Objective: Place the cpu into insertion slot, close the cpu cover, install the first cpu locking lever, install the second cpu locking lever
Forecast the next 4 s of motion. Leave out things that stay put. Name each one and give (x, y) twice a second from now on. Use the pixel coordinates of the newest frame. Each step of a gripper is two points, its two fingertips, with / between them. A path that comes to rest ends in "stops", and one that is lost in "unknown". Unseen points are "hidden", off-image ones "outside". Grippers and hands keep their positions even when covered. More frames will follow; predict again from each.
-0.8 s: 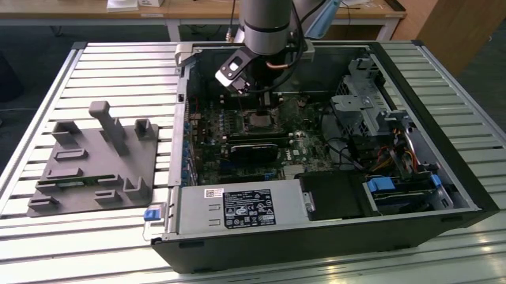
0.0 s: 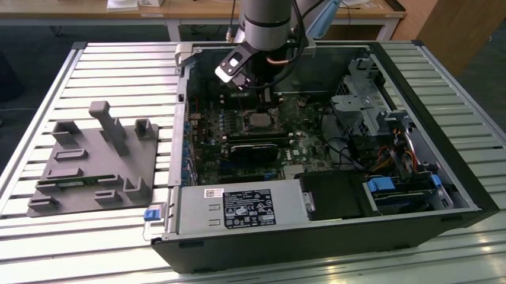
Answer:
gripper: (262, 115)/(262, 115) (262, 110)/(262, 110) (263, 104)/(263, 104) (263, 105)/(263, 105) (268, 105)/(268, 105) (274, 105)/(274, 105) (281, 106)/(281, 105) (283, 106)/(283, 105) (286, 106)/(286, 105)

